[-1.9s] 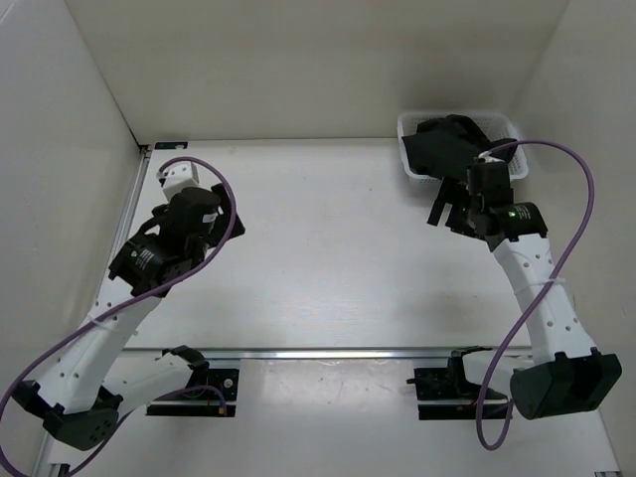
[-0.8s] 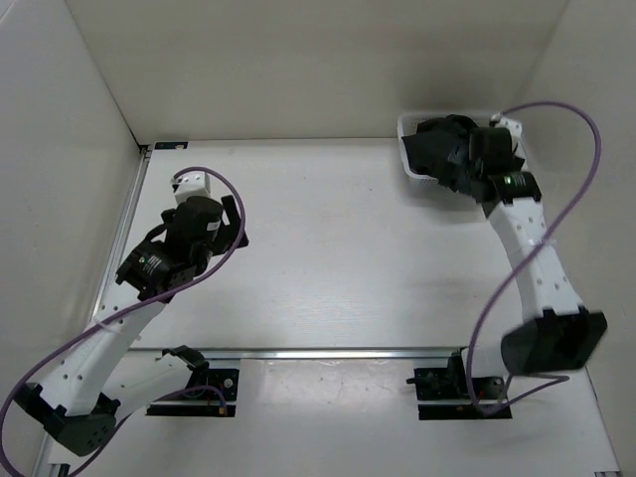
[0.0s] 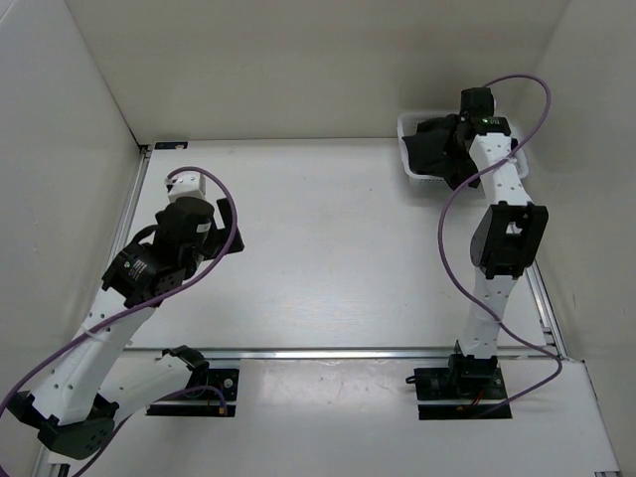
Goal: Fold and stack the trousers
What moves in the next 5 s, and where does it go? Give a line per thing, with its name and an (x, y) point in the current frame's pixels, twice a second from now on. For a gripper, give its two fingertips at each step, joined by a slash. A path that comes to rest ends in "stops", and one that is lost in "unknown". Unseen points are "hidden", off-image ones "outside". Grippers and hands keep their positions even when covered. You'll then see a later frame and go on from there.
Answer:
black trousers: (454, 148) (459, 114) (407, 209) (406, 211) (405, 212) (403, 210) (375, 123) (344, 217) (336, 244) stops
robot's left gripper: (199, 238)/(237, 231) (201, 235)/(239, 227) (212, 235)/(248, 227) (286, 258)/(319, 257) (317, 266)/(348, 265) (331, 259)/(331, 259) (250, 91)/(250, 91) (174, 121)/(207, 103) (224, 212)/(227, 211) (309, 268)/(341, 266) (353, 277)/(353, 277)
robot's right gripper: (452, 157)/(452, 157) (459, 62)/(459, 62) (376, 238)/(402, 236) (437, 215)/(468, 230) (437, 206)/(464, 220) (449, 210)/(449, 210) (467, 87)/(467, 87) (340, 257)/(367, 252) (423, 221)/(424, 222) (431, 238)/(453, 257) (437, 241)/(437, 241)

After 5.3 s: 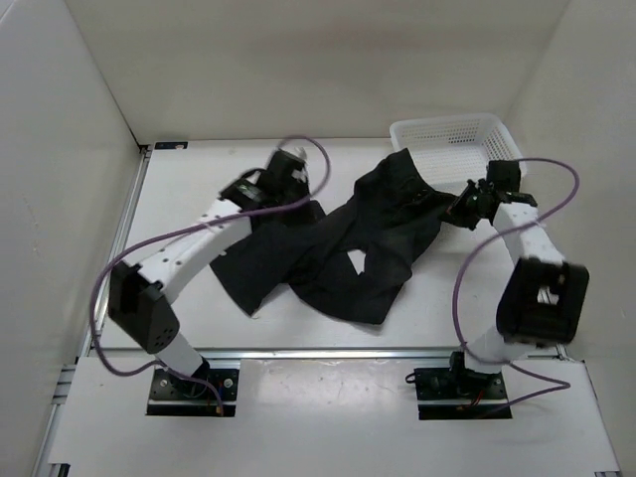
black trousers: (336, 246) (351, 274) (356, 274) (356, 274) (356, 274) (356, 274) (356, 274) (354, 268) (334, 234) (314, 214) (329, 247)
robot's left gripper: (317, 221)/(317, 221) (281, 186)/(289, 183) (260, 245)/(282, 239) (250, 248)/(277, 241) (245, 251)/(275, 243) (272, 304)/(304, 300) (309, 323)/(335, 323) (298, 283)/(298, 283) (262, 239)/(262, 239) (225, 137)/(225, 137) (218, 218)/(219, 217)
robot's right gripper: (440, 216)/(440, 216) (443, 247)/(473, 266) (438, 218)/(438, 218) (423, 193)/(423, 193) (422, 197)/(423, 198) (435, 252)/(462, 271) (437, 276)/(457, 299) (442, 279)/(464, 305) (440, 290)/(440, 290) (478, 182)/(478, 182) (469, 276)/(469, 276)

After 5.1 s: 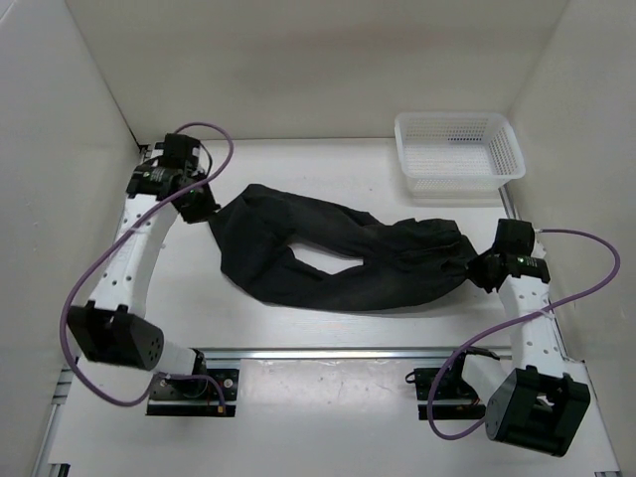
black trousers: (332, 253) (332, 253) (333, 254) (301, 222) (301, 221) (335, 251) (335, 251) (321, 250) (314, 250) (314, 250) (313, 240)
robot's left gripper: (212, 217)/(212, 217) (204, 279)/(228, 259) (234, 257)/(235, 257) (189, 140)/(189, 140) (157, 234)/(184, 212) (170, 283)/(194, 260) (194, 265)/(195, 265) (155, 207)/(155, 207) (153, 209)/(176, 192) (168, 261)/(194, 241) (186, 244)/(186, 244)
robot's right gripper: (471, 274)/(471, 274) (470, 271)/(470, 271) (467, 271)/(467, 271) (471, 233)/(471, 233) (473, 266)/(477, 272) (468, 259)/(488, 285) (452, 273)/(470, 296) (454, 270)/(472, 293) (447, 269)/(465, 292) (420, 297)/(436, 321) (425, 281)/(425, 282)

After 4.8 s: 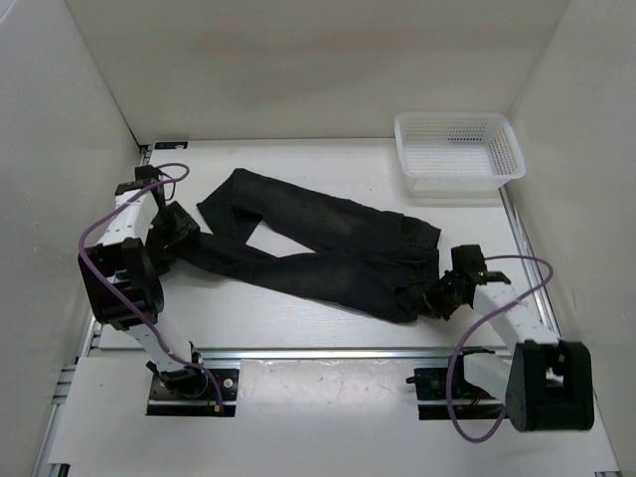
black trousers: (314, 250) (316, 236) (323, 243) (324, 245) (324, 245) (324, 245) (323, 244) (323, 243) (321, 243) stops
robot's left gripper: (176, 258)/(196, 242) (185, 240)/(185, 240) (175, 196)/(200, 181) (175, 274)/(204, 253) (189, 285)/(215, 266) (179, 255)/(179, 255) (152, 171)/(181, 152) (162, 249)/(190, 230) (185, 280)/(205, 268) (175, 243)/(175, 243) (167, 199)/(193, 182)
robot's right gripper: (416, 306)/(419, 310) (458, 267)/(459, 268) (475, 274)/(476, 276) (472, 273)/(473, 275) (468, 270)/(469, 272) stops

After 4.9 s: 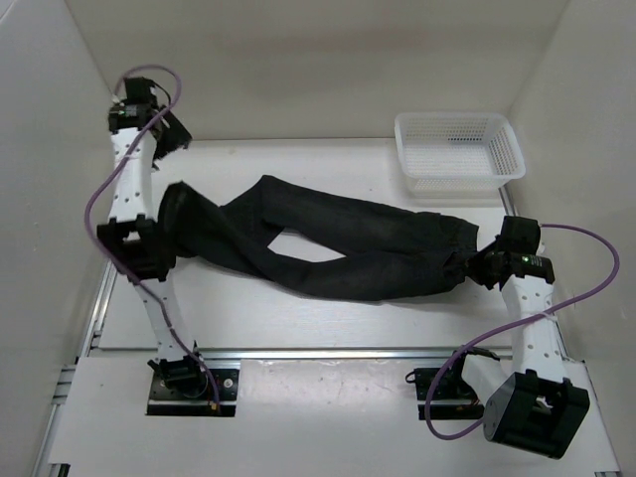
black trousers: (318, 241) (318, 242) (318, 242) (319, 237) (307, 226) (308, 238) (320, 257) (333, 280) stops
robot's left gripper: (158, 169)/(183, 149) (160, 245)/(176, 232) (167, 264)/(188, 244) (175, 246)/(175, 246) (130, 178)/(130, 178) (128, 237)/(128, 237) (117, 234)/(119, 231) (164, 204)/(168, 201) (255, 225)/(276, 224) (243, 237)/(262, 237) (249, 232)/(249, 232)
robot's right gripper: (467, 269)/(468, 270) (467, 269)/(468, 270) (465, 269)/(466, 270) (467, 265)/(468, 267) (484, 219)/(485, 221) (486, 276)/(487, 278) (487, 272)/(491, 278) (490, 258)/(490, 258) (459, 251)/(461, 253) stops

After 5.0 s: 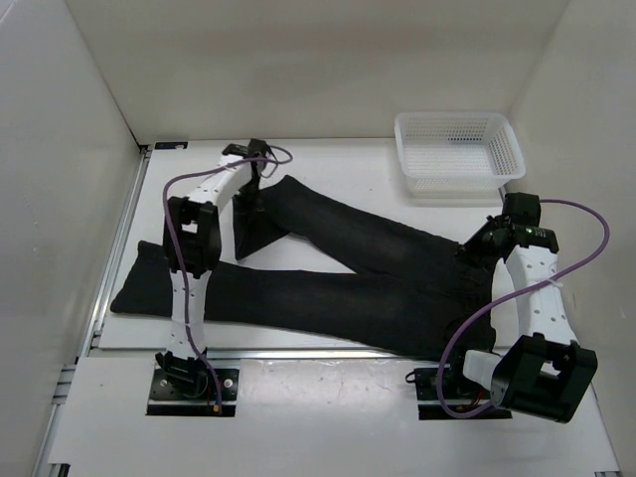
black trousers: (333, 279) (324, 269) (324, 272) (324, 270) (323, 262) (323, 257) (322, 252) (321, 244) (317, 237) (314, 232) (314, 232)
robot's left gripper: (243, 225)/(243, 225) (155, 168)/(182, 150) (211, 218)/(226, 210) (218, 218)/(236, 209) (208, 212)/(226, 203) (203, 219)/(203, 219) (204, 267)/(204, 267) (203, 240)/(203, 240) (176, 208)/(200, 192) (151, 272)/(166, 254) (163, 259)/(163, 259)
robot's right gripper: (458, 254)/(460, 257) (459, 257)/(462, 259) (454, 263)/(454, 263) (444, 268)/(447, 272) (447, 240)/(450, 243) (437, 222)/(446, 230) (422, 274)/(425, 276) (412, 268)/(415, 271) (407, 230)/(425, 245) (418, 258)/(440, 274) (414, 259)/(441, 280)

